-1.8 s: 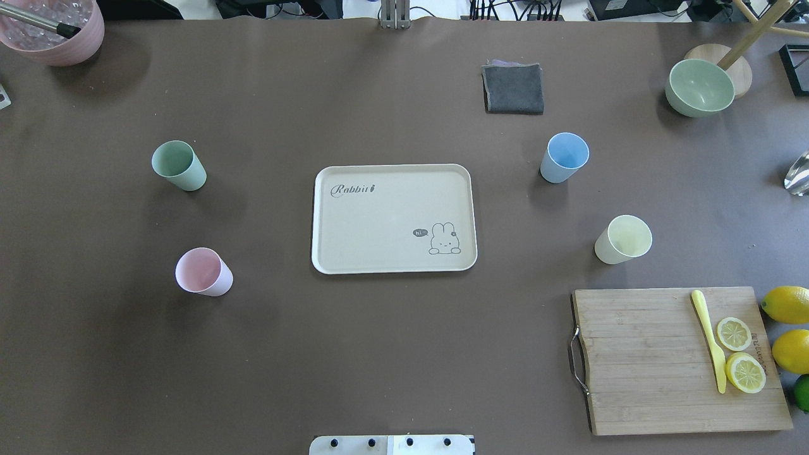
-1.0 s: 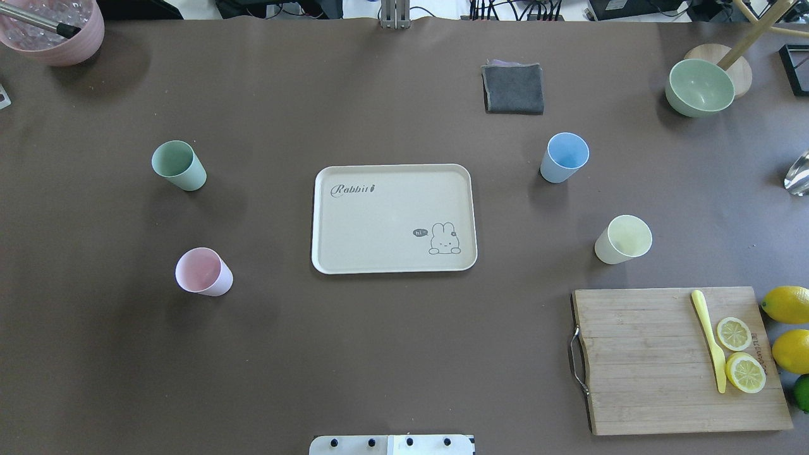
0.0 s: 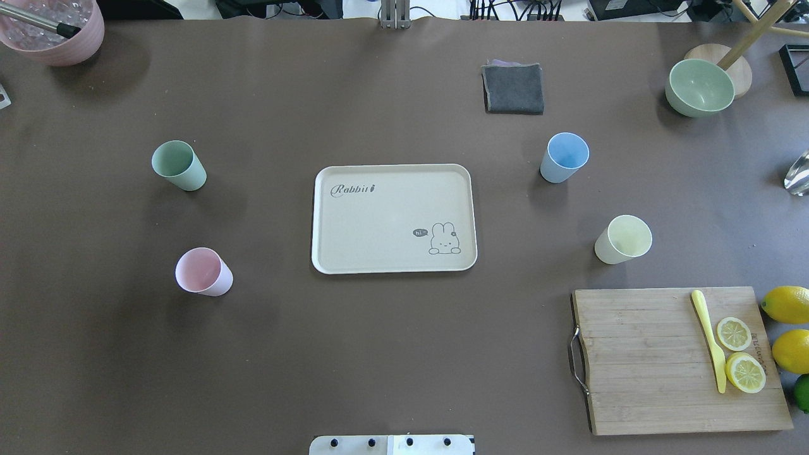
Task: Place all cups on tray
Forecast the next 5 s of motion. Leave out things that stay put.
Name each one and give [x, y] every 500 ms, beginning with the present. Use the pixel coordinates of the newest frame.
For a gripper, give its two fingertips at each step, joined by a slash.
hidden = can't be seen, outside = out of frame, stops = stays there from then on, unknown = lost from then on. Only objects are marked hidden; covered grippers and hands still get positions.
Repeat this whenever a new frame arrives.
robot's left gripper: outside outside outside outside outside outside outside outside outside/[50, 120] [88, 156]/[137, 156] [111, 167]/[158, 168]

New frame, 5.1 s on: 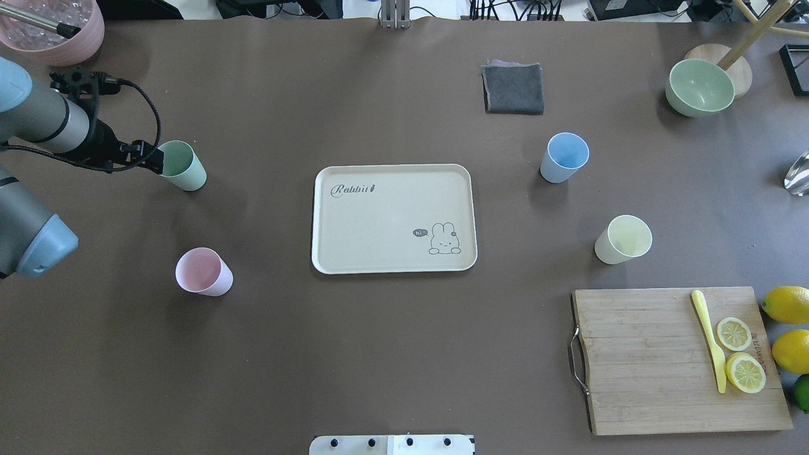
green cup: [180, 166] [180, 166] [180, 166] [180, 165] [188, 146] [215, 108] [271, 141] [328, 173] [333, 181] stops
robot's left gripper: [112, 167]/[158, 169] [125, 161]/[170, 163] [135, 163]/[167, 164] [161, 159]/[162, 159] [161, 137]/[163, 137] [197, 100]/[199, 100] [272, 131]/[274, 131] [310, 173]/[312, 173] [313, 180]/[315, 180] [304, 181]/[321, 177] [261, 145]/[309, 137]
robot's right gripper: outside outside outside outside outside outside outside outside outside outside [784, 124]/outside

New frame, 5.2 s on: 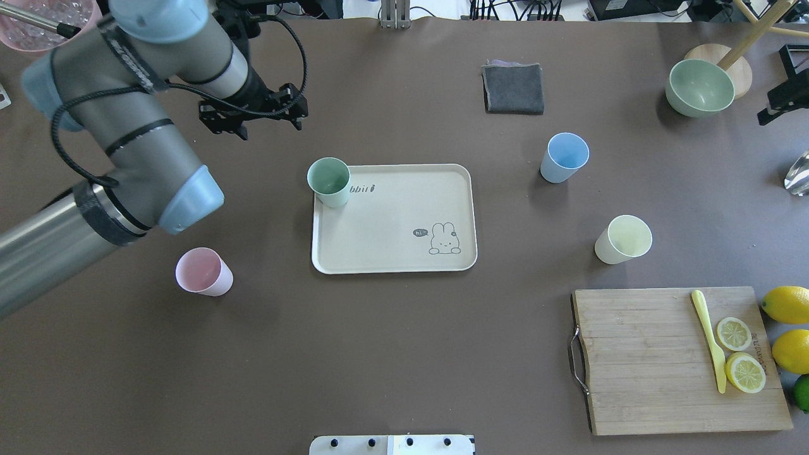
pale yellow cup: [623, 239] [623, 239] [623, 239] [623, 239] [623, 239] [623, 239] [623, 239] [623, 239] [623, 239] [620, 236] [600, 223]
robot's left gripper: [191, 101]/[245, 95] outside outside outside/[12, 43] outside/[35, 15] outside/[45, 14] outside/[47, 10] outside/[49, 9] outside/[48, 7] stops
robot's right gripper: [728, 110]/[779, 114] [711, 129]/[761, 134] [713, 140]/[764, 146] [701, 140]/[751, 145] [663, 155]/[715, 156] [619, 190]/[670, 188] [640, 217]/[689, 215] [635, 233]/[682, 232] [626, 243]/[668, 242] [629, 242]/[641, 242] [618, 221]/[619, 221]

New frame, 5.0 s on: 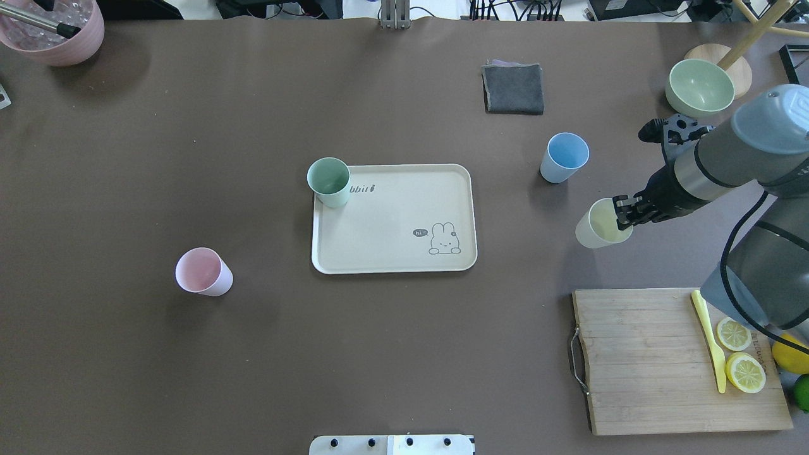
pale yellow cup: [604, 222] [552, 224] [500, 225] [447, 226] [444, 226] [447, 225] stops
robot's left gripper: outside/[47, 4] outside/[48, 3] outside/[60, 22] [23, 71]/[85, 74] [22, 154]/[79, 155] [60, 200]/[115, 198] [103, 228]/[157, 224] [134, 259]/[187, 257] [149, 271]/[196, 270] [177, 275]/[196, 275] [191, 262]/[193, 262]
robot's right gripper: [619, 224]/[621, 224] [560, 191]/[562, 191] [479, 204]/[481, 204] [460, 224]/[462, 224] [460, 223]/[462, 223] [463, 223]/[467, 223] [448, 206]/[484, 208] [469, 167]/[520, 175] [505, 155]/[556, 164] [517, 150]/[568, 159] [527, 142]/[578, 152]

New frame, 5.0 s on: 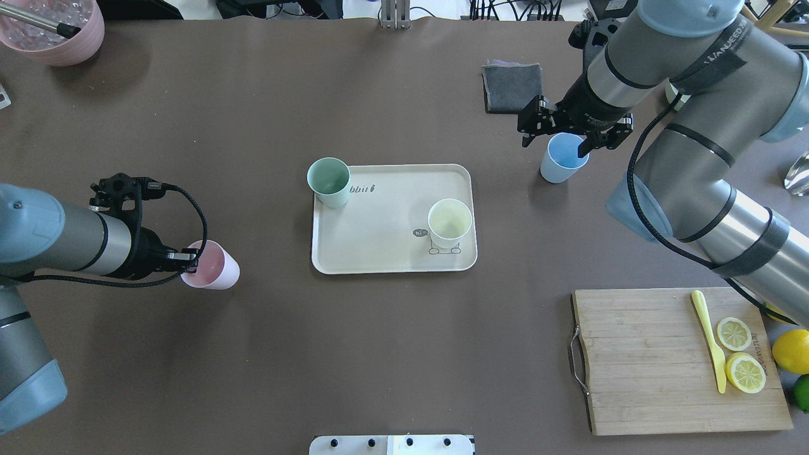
pink cup: [210, 265] [265, 223] [320, 224] [340, 237] [347, 237] stops
robot's left gripper: [192, 265]/[193, 265] [249, 214]/[251, 213] [303, 229]/[305, 229] [323, 245]/[325, 245] [331, 241]/[333, 241] [312, 230]/[341, 228] [274, 205]/[326, 203] [252, 184]/[307, 183] stops
robot's right gripper: [526, 143]/[577, 152] [541, 139]/[592, 149] [574, 137]/[624, 143] [586, 126]/[636, 132] [588, 123]/[637, 129] [587, 123]/[637, 129] [581, 120]/[630, 125] [568, 134]/[613, 137] [569, 143]/[614, 147] [567, 163]/[607, 165] [575, 164]/[584, 164]

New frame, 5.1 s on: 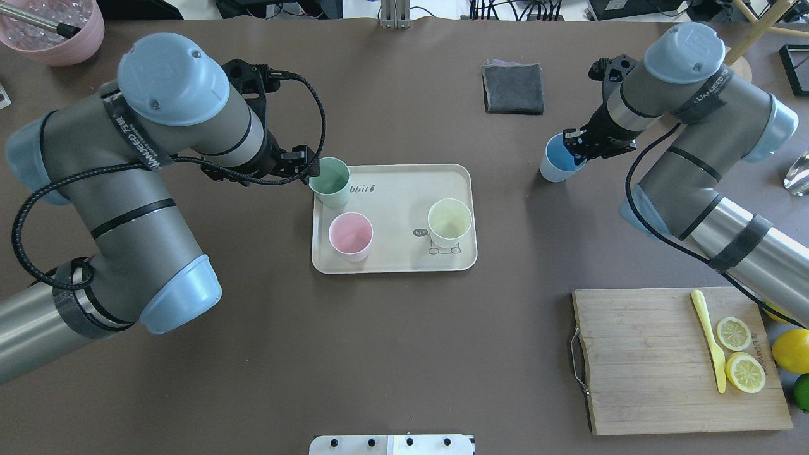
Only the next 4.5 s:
blue cup: [564, 157] [545, 134] [501, 139] [449, 159] [447, 166] [444, 172] stops
robot's left gripper: [249, 180]/[304, 178] [241, 170]/[296, 170] [211, 148]/[266, 151] [187, 139]/[243, 143] [178, 133]/[234, 137] [176, 132]/[232, 137] [176, 132]/[232, 137] [169, 123]/[226, 126] [103, 77]/[161, 85] [16, 41]/[76, 50]
robot's right gripper: [577, 160]/[581, 160] [559, 133]/[561, 133] [501, 138]/[503, 138] [466, 164]/[468, 164] [464, 169]/[466, 169] [457, 178]/[459, 178] [443, 176]/[467, 180] [453, 133]/[502, 145] [569, 112]/[623, 118] [735, 126]/[788, 125]

